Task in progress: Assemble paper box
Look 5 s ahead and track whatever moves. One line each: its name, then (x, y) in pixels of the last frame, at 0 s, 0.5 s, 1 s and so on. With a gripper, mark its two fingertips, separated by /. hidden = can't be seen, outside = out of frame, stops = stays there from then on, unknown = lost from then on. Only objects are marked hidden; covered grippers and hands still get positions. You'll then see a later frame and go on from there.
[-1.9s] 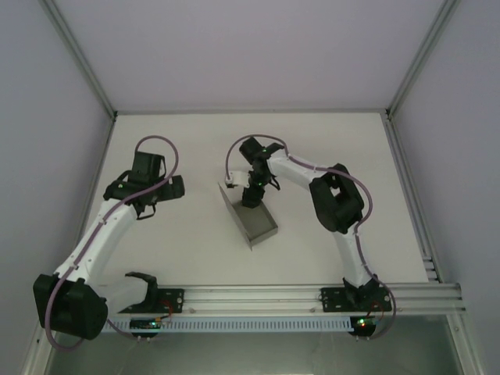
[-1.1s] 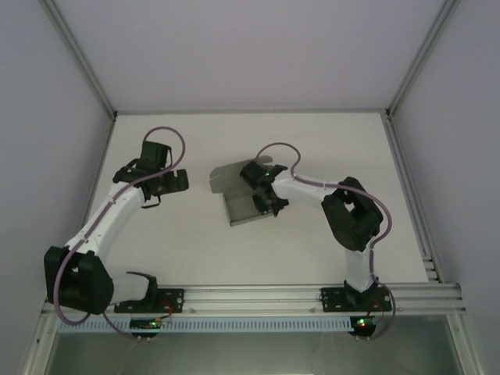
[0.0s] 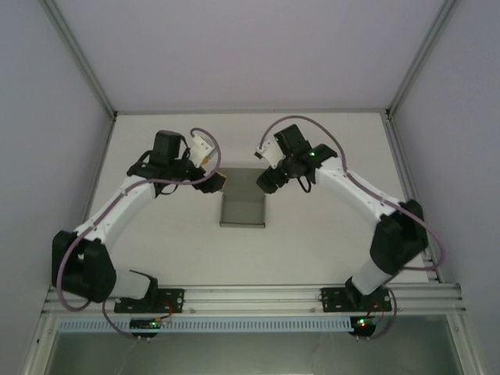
brown cardboard box: (243, 197) (244, 195) (243, 190) (241, 183) (243, 179) (245, 180) (243, 187) stops
robot's left gripper: (208, 159)/(225, 176) (216, 170)/(223, 179) (220, 173)/(220, 173) (224, 161)/(224, 161) (226, 158)/(226, 158) (226, 165)/(226, 165) (218, 185)/(226, 184) (193, 163)/(219, 156) (212, 180)/(230, 171) (220, 190)/(231, 183) (223, 189)/(232, 183)
robot's right gripper: (263, 182)/(277, 166) (270, 183)/(275, 176) (271, 181)/(272, 180) (268, 173)/(269, 173) (265, 169)/(265, 169) (264, 173)/(265, 173) (264, 183)/(264, 183) (264, 184)/(264, 184) (262, 186)/(263, 186) (258, 201)/(268, 197) (262, 217)/(287, 205)

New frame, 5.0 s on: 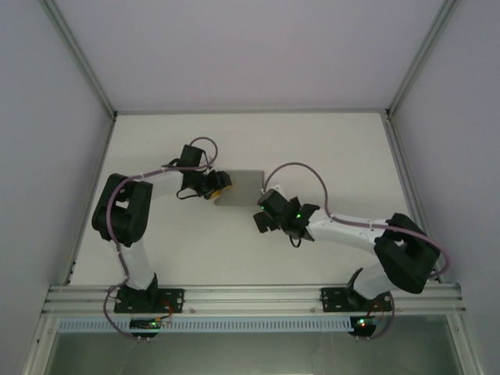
brown cardboard box: (240, 188) (243, 186) (238, 185) (238, 181) (260, 179) (281, 178) (279, 178) (278, 179) (270, 186) (263, 193) (258, 198)
robot's left gripper: (223, 189)/(232, 183) (224, 187)/(228, 184) (219, 187)/(222, 184) (218, 186)/(222, 181) (235, 158)/(255, 172) (251, 167)/(264, 193) (255, 167)/(265, 191) (256, 168)/(264, 188) (257, 173)/(261, 185) (246, 184)/(250, 196) (240, 201)/(243, 210)
robot's right gripper: (263, 217)/(288, 205) (265, 187)/(289, 188) (249, 177)/(267, 184) (245, 174)/(251, 179) (269, 164)/(275, 171) (292, 176)/(297, 185) (292, 174)/(295, 184) (288, 174)/(291, 185) (287, 167)/(293, 187) (313, 141)/(333, 149) (293, 175)/(312, 164)

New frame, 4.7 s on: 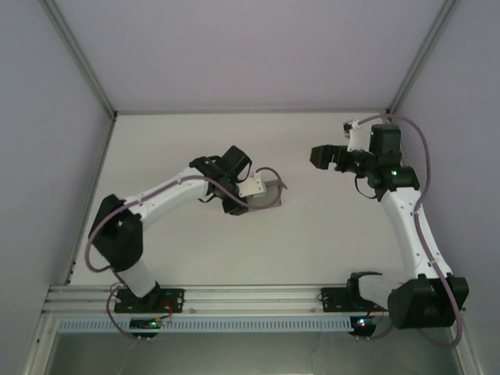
robot's left gripper: (242, 196)/(245, 206) (241, 202)/(244, 211) (242, 202)/(245, 211) (241, 203)/(244, 211) (241, 202)/(245, 210) (244, 201)/(248, 210) (245, 200)/(249, 209) (245, 185)/(256, 207) (220, 182)/(236, 198) (227, 183)/(235, 189) (234, 183)/(234, 183)
robot's right gripper: (312, 153)/(334, 152) (285, 184)/(300, 174) (278, 187)/(285, 182) (277, 186)/(277, 186) (276, 186)/(276, 186) (280, 187)/(280, 187) (282, 189)/(282, 189) (287, 191)/(287, 191) (281, 191)/(281, 191) stops

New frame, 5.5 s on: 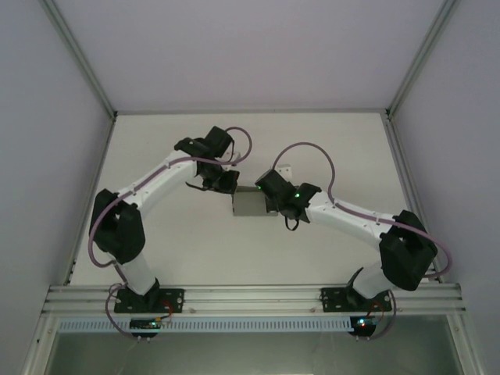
robot's left gripper: (234, 190)/(234, 190) (235, 193)/(235, 193) (236, 198)/(236, 198) (238, 197)/(238, 197) (234, 198)/(242, 200) (224, 195)/(247, 198) (234, 201)/(243, 199) (239, 201)/(239, 201) (227, 194)/(244, 192) (198, 171)/(225, 170) (166, 197)/(194, 192)
robot's right gripper: (280, 196)/(280, 196) (281, 196)/(281, 196) (279, 200)/(288, 198) (275, 185)/(301, 183) (283, 191)/(291, 192) (280, 192)/(287, 194) (278, 195)/(284, 195) (281, 196)/(283, 196) (279, 191)/(289, 192) (261, 188)/(280, 170) (258, 207)/(261, 188)

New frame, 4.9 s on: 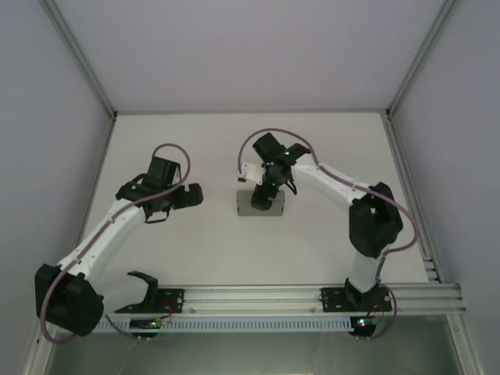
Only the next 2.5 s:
robot's left gripper: (169, 198)/(196, 192) (164, 197)/(192, 191) (161, 198)/(190, 192) (138, 188)/(166, 180) (133, 186)/(161, 181) (137, 174)/(164, 171)
robot's right gripper: (256, 204)/(262, 181) (262, 200)/(263, 186) (264, 229)/(262, 201) (314, 185)/(341, 172) (329, 193)/(356, 191) (330, 176)/(356, 177)

